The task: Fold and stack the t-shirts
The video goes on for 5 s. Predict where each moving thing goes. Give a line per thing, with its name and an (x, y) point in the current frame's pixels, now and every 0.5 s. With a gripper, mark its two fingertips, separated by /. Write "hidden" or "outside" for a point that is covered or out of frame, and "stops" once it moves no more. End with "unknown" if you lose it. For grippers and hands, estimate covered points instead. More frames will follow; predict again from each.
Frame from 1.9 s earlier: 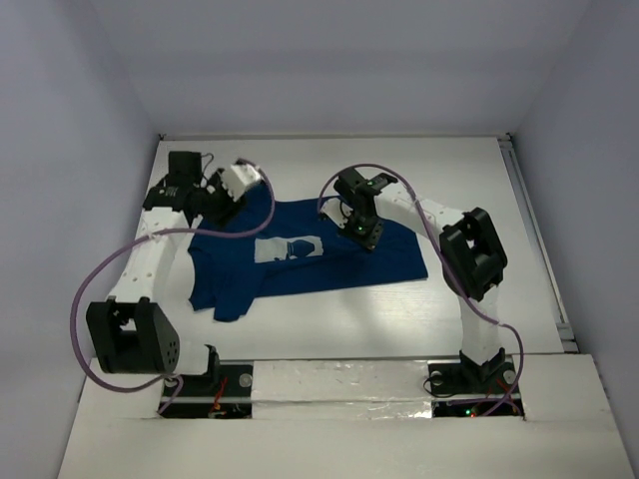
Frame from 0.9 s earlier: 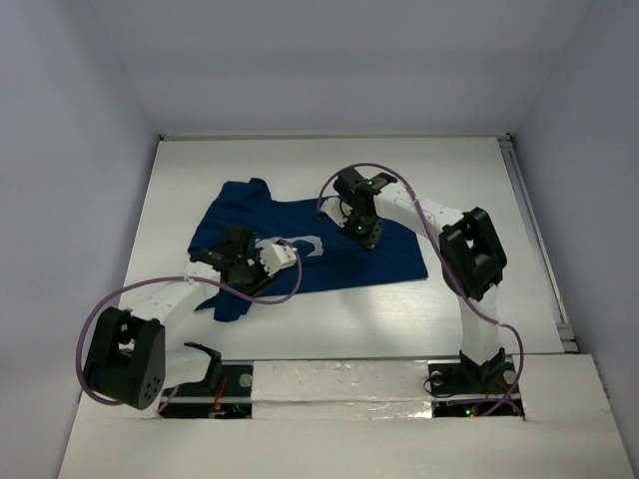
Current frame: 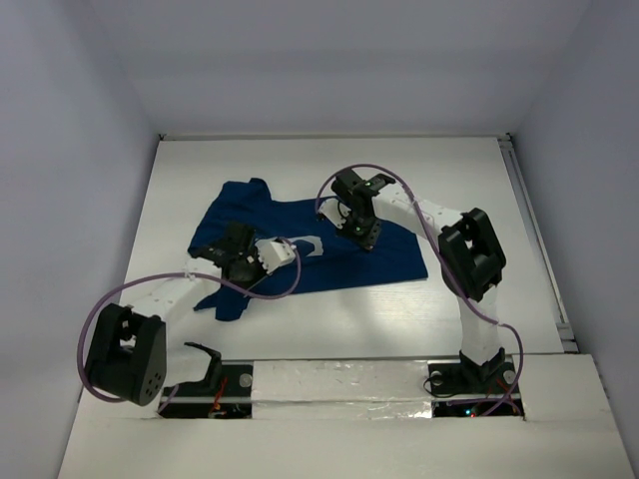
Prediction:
left gripper: (244, 294)/(248, 294) (256, 246)/(260, 246) (243, 231)/(248, 231) (231, 227)/(237, 227) (235, 274)/(242, 274) (238, 268)/(243, 268) (240, 261)/(245, 261) (240, 250)/(244, 250) (235, 231)/(239, 231) (226, 198)/(231, 199) (227, 170)/(231, 171)
right gripper: (365, 249)/(369, 250) (365, 249)/(369, 250) (363, 251)/(367, 252) (360, 255)/(364, 256) (359, 256)/(363, 257) (359, 256)/(363, 257) (359, 256)/(363, 257) (358, 257)/(362, 258) (358, 257)/(362, 258) (359, 250)/(363, 251) (386, 186)/(390, 186)

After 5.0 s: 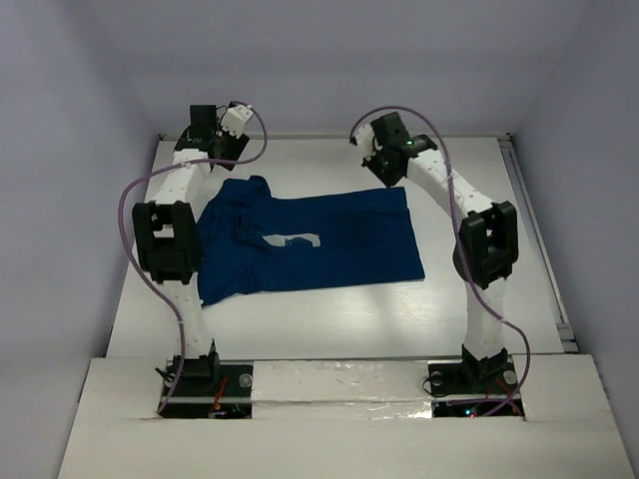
dark blue t-shirt: (299, 242) (299, 242) (299, 242) (299, 242) (299, 242) (296, 250) (295, 263) stops
left gripper: (227, 170)/(231, 171) (235, 180)/(239, 181) (236, 190)/(240, 190) (228, 194)/(232, 194) (234, 237)/(238, 237) (233, 248)/(237, 249) (226, 260)/(231, 261) (229, 237)/(243, 237) (235, 213)/(255, 209) (239, 203)/(259, 196) (222, 189)/(245, 183)
right gripper: (386, 186)/(390, 186) (396, 180)/(400, 180) (399, 208)/(403, 208) (394, 241)/(398, 241) (389, 250)/(393, 250) (387, 266)/(391, 266) (392, 285)/(396, 285) (377, 250)/(387, 247) (394, 230)/(412, 223) (395, 215)/(414, 205) (395, 219)/(413, 208)

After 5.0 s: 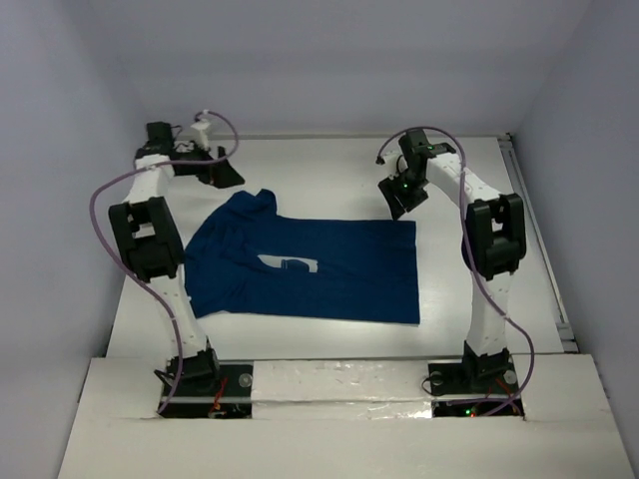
left gripper: (221, 188)/(244, 182) (194, 160)/(214, 152) (211, 161)/(228, 154) (233, 192)/(248, 184) (236, 193)/(250, 185) (238, 196)/(245, 193) (239, 194)/(245, 193) (240, 191)/(246, 190) (240, 194)/(245, 193) (240, 198)/(243, 197) (233, 191)/(237, 189)
right gripper: (395, 220)/(413, 209) (393, 204)/(413, 195) (396, 215)/(415, 207) (404, 229)/(419, 224) (402, 229)/(415, 224) (407, 228)/(412, 226) (407, 228)/(411, 227) (407, 229)/(411, 228) (407, 230)/(411, 229) (407, 232)/(411, 231) (411, 227)/(415, 226)

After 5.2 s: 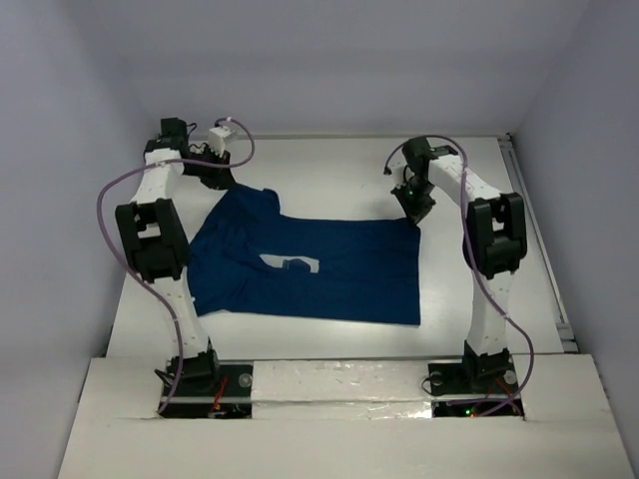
dark blue t-shirt: (295, 263) (299, 267) (299, 271) (299, 275) (299, 278) stops
left gripper: (230, 188)/(234, 186) (223, 219)/(227, 217) (211, 232)/(215, 230) (209, 240)/(213, 238) (209, 253)/(213, 251) (206, 266)/(210, 264) (202, 283)/(210, 280) (201, 285)/(209, 282) (201, 286)/(209, 283) (195, 271)/(201, 269) (215, 258)/(220, 256)
right gripper: (413, 225)/(417, 224) (417, 234)/(421, 233) (418, 234)/(422, 233) (419, 246)/(423, 245) (419, 261)/(423, 260) (417, 279)/(422, 278) (412, 290)/(421, 291) (412, 284)/(421, 286) (396, 285)/(402, 285) (394, 289)/(398, 289) (387, 271)/(391, 271)

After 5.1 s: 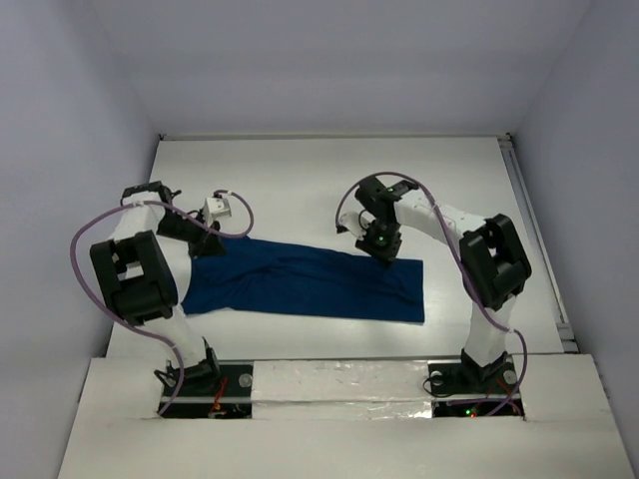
left gripper: (220, 255)/(225, 253) (227, 265)/(231, 263) (225, 274)/(229, 272) (220, 280)/(224, 278) stops
right gripper: (385, 266)/(389, 266) (373, 272)/(377, 272) (360, 280)/(364, 280) (354, 281)/(358, 281) (358, 276)/(362, 276) (379, 264)/(385, 263) (393, 265)/(401, 263) (398, 271)/(408, 270) (397, 275)/(407, 276) (401, 272)/(406, 272) (403, 262)/(408, 261)

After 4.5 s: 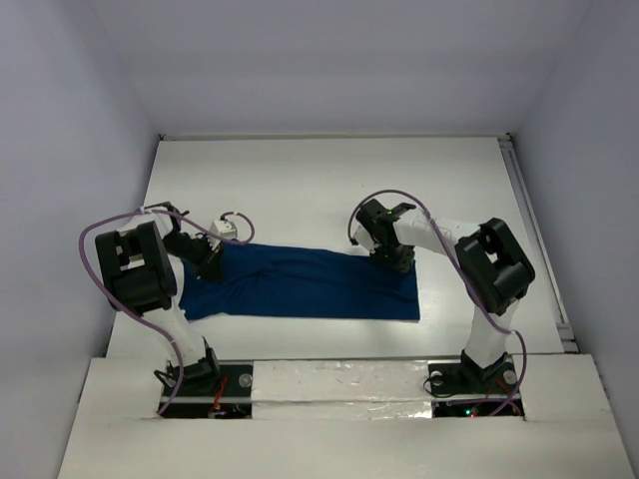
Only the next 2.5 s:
right gripper: (401, 272)/(406, 272) (403, 262)/(408, 262) (405, 253)/(411, 252) (401, 250)/(407, 249) (388, 271)/(392, 272) (384, 277)/(388, 278)

